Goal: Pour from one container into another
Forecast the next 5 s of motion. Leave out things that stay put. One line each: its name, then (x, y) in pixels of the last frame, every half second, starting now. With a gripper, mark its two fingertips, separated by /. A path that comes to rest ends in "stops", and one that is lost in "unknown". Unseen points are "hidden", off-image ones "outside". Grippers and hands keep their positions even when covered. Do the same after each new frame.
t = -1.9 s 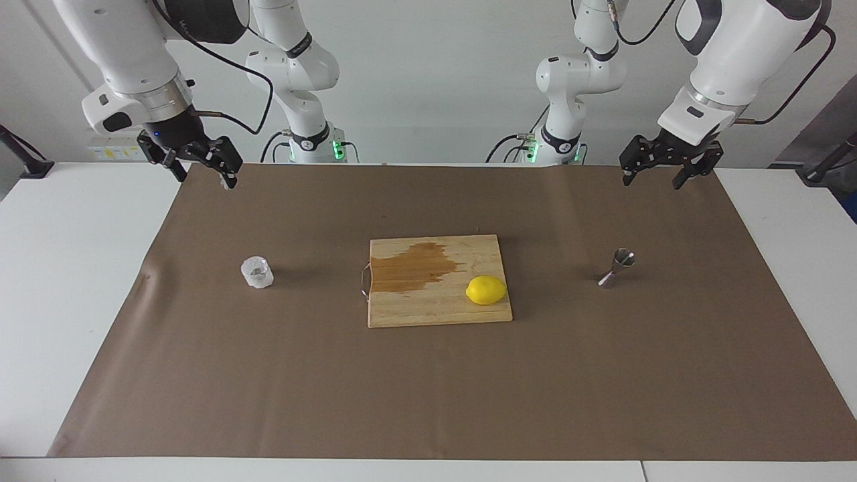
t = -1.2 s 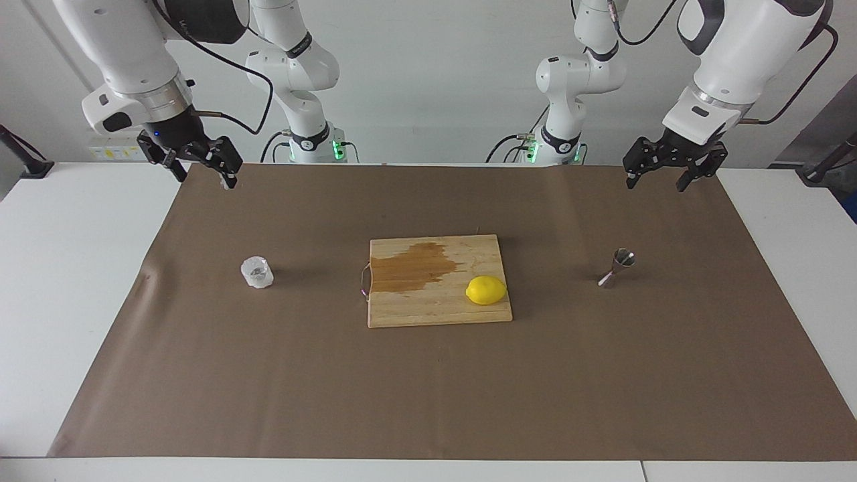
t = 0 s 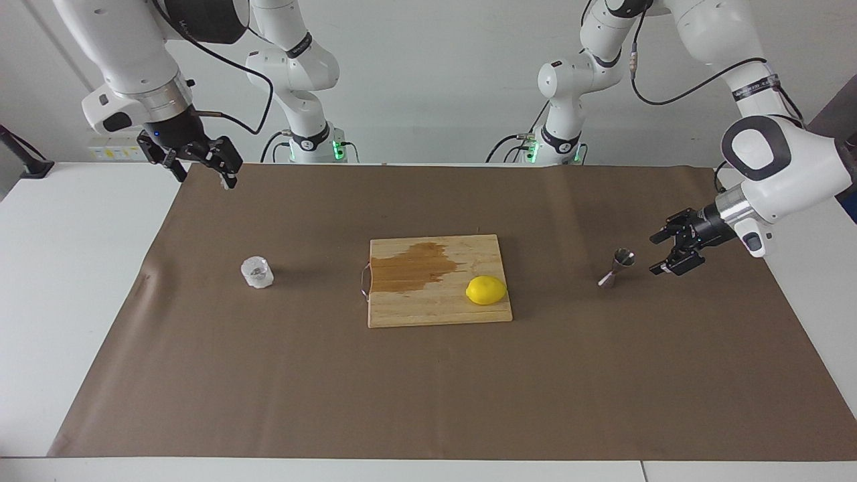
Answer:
metal jigger: (616, 268) (616, 268) (616, 268) (616, 268) (616, 268) (616, 268) (616, 268) (616, 268) (599, 263) (554, 256) (479, 250)
robot's left gripper: (655, 271)/(655, 243) (652, 261)/(633, 232) (652, 267)/(625, 239) (640, 269)/(613, 242) (640, 270)/(613, 242) (636, 271)/(610, 245) (632, 269)/(614, 252) (630, 268)/(615, 253) (623, 261)/(607, 244) (572, 254)/(559, 235) (490, 247)/(477, 229)

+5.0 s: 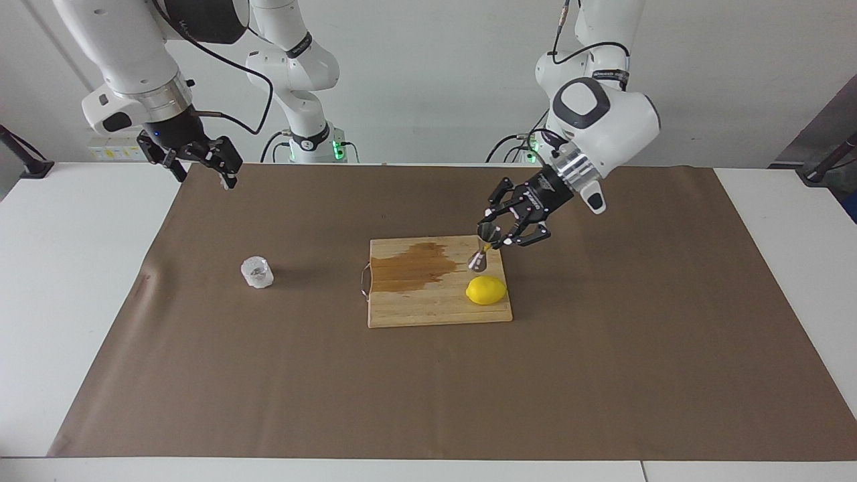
metal jigger: (482, 250) (421, 245) (409, 261) stops
robot's left gripper: (496, 248)/(483, 229) (429, 239)/(415, 225) (414, 259)/(401, 246) (412, 259)/(396, 244) (423, 256)/(396, 233) (474, 272)/(444, 244) (549, 281)/(523, 254) (620, 294)/(599, 268) (638, 283)/(653, 265) (641, 258)/(680, 254) (648, 209)/(695, 206)
robot's right gripper: (185, 178)/(232, 184) (185, 178)/(232, 184) (187, 178)/(235, 183) (199, 191)/(249, 185) (205, 217)/(245, 191) (219, 244)/(237, 211) (236, 271)/(241, 240) (251, 286)/(253, 257) (256, 288)/(259, 260) (259, 284)/(261, 268) (268, 280)/(270, 265)

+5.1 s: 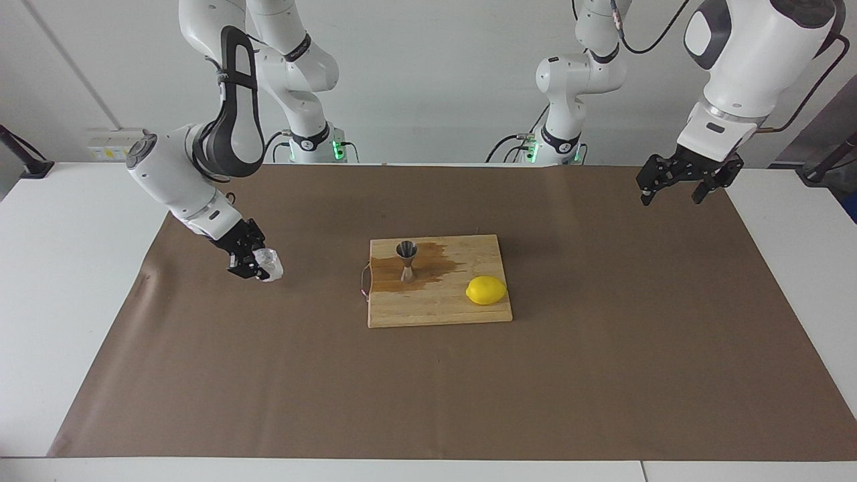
small translucent cup: (268, 265) (289, 265) (340, 251) (377, 252) (380, 249) (378, 245) (371, 242) (386, 240) stops
robot's left gripper: (648, 202)/(696, 200) (644, 196)/(691, 194) (638, 184)/(684, 184) (634, 174)/(680, 173) stops
robot's right gripper: (267, 278)/(270, 262) (287, 278)/(292, 261) (340, 263)/(340, 246) (377, 265)/(375, 248) (385, 261)/(379, 245) (384, 258)/(378, 242) (376, 257)/(370, 240) (391, 252)/(382, 235) stops

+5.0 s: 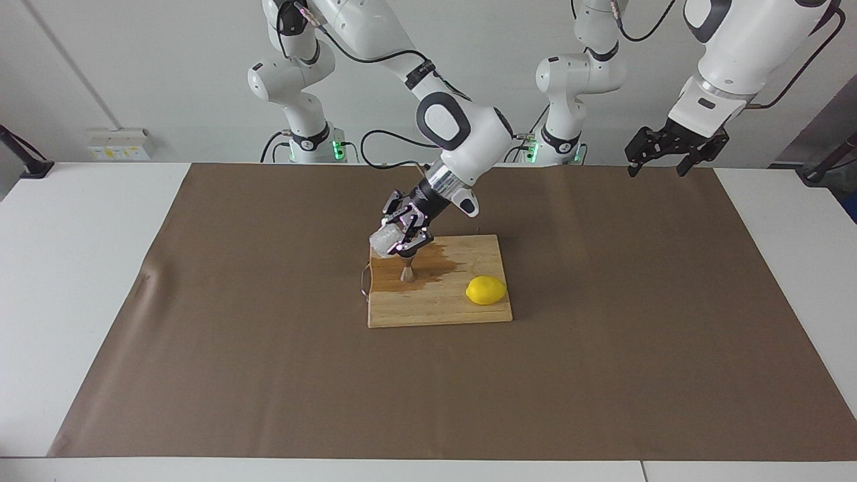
small translucent cup: (387, 238) (385, 237) (384, 236) (384, 235) (382, 235) (378, 236) (369, 240) (351, 244) (334, 246) (311, 249) (284, 253)
robot's right gripper: (390, 253)/(380, 237) (388, 250)/(378, 234) (387, 250)/(378, 234) (388, 248)/(378, 233) (384, 248)/(376, 232) (378, 250)/(372, 234) (376, 254)/(372, 238) (355, 256)/(354, 238) (335, 260)/(335, 241) (315, 261)/(315, 242) (287, 266)/(287, 248)

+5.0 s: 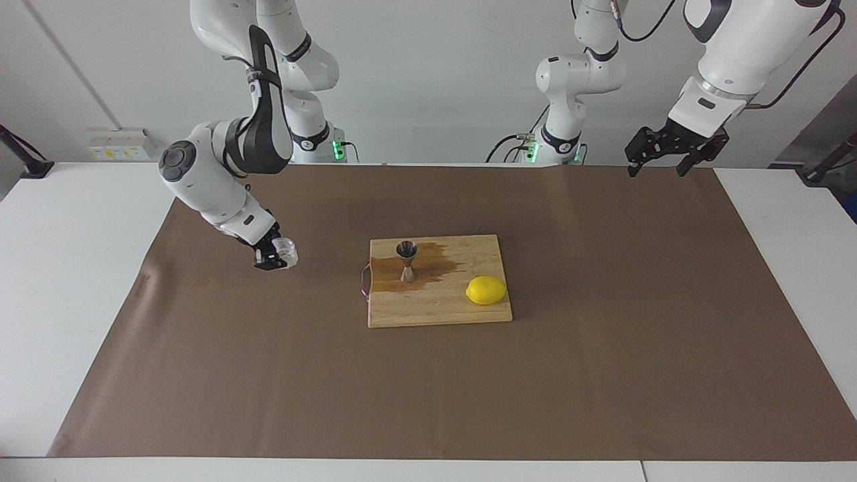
robot's right gripper: (285, 266)/(285, 248) (283, 265)/(282, 250) (283, 264)/(279, 250) (280, 267)/(274, 245) (281, 264)/(276, 237) (271, 247)/(277, 217) (268, 234)/(292, 204) (254, 214)/(299, 190) (189, 195)/(246, 188) (196, 171)/(247, 177) (207, 172)/(255, 178)

